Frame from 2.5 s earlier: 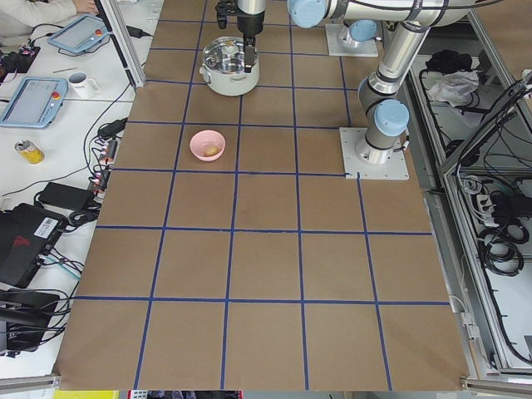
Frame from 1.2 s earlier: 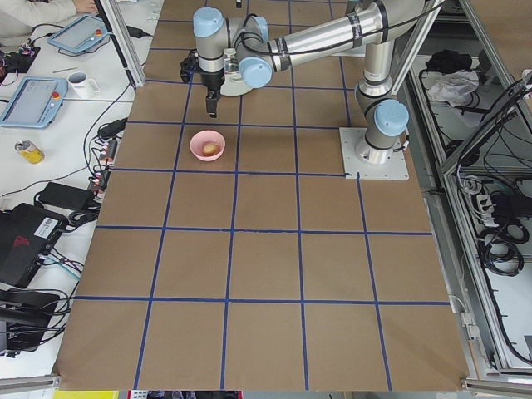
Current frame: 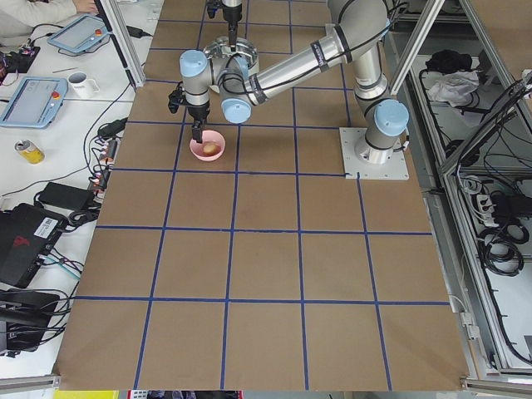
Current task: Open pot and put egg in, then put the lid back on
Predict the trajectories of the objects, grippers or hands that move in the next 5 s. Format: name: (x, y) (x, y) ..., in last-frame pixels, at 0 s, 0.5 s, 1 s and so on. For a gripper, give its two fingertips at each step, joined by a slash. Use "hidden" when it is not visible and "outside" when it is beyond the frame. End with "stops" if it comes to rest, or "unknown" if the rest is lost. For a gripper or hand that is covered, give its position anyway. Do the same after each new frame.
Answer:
brown egg: (211, 150) (211, 150) (211, 150) (211, 150) (211, 149) (210, 147) (210, 139) (210, 132) (214, 109) (220, 81) (225, 53)
right gripper: (197, 143)/(199, 136) (200, 147)/(201, 141) (202, 151)/(203, 145) (205, 153)/(205, 147) (207, 153)/(207, 148) (209, 152)/(209, 146) (209, 144)/(209, 138) (209, 137)/(209, 131) (214, 113)/(214, 108) (220, 85)/(220, 80) (225, 57)/(225, 52)

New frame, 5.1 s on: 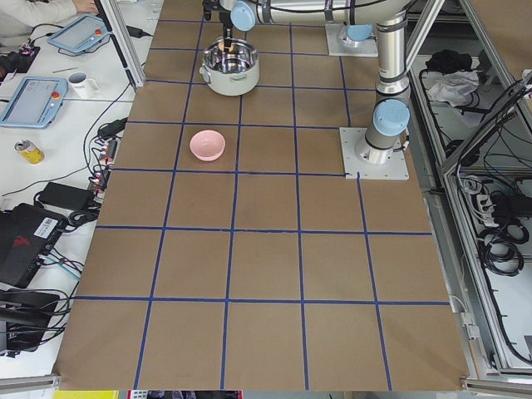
brown egg: (226, 47) (227, 51) (229, 59) (230, 65) stops
glass pot lid: hidden hidden hidden hidden hidden hidden hidden hidden (234, 10) (234, 34) (234, 45)
left gripper: outside outside outside outside outside outside outside outside outside (234, 27)/(234, 24) (234, 39)/(234, 36)
right gripper: (227, 50)/(227, 45) (227, 55)/(227, 50) (229, 63)/(229, 58) (230, 69)/(230, 63) (231, 70)/(231, 64) (231, 67)/(231, 60) (232, 51)/(232, 45) (233, 46)/(233, 40) (236, 54)/(237, 47) (241, 57)/(242, 50) (242, 61)/(243, 54)

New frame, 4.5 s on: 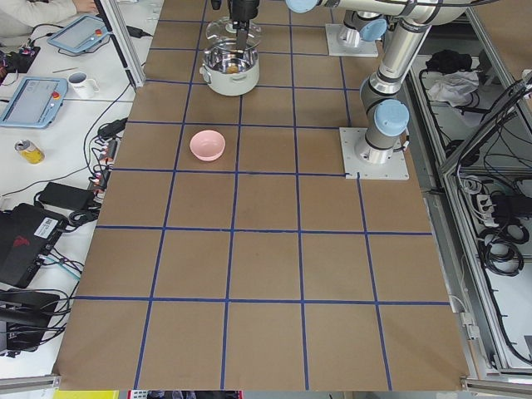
glass pot lid: (234, 34) (234, 45) (234, 50) (233, 52) stops
left gripper: (234, 27)/(234, 24) (234, 39)/(234, 36) (234, 45)/(234, 41) (233, 46)/(233, 43) stops

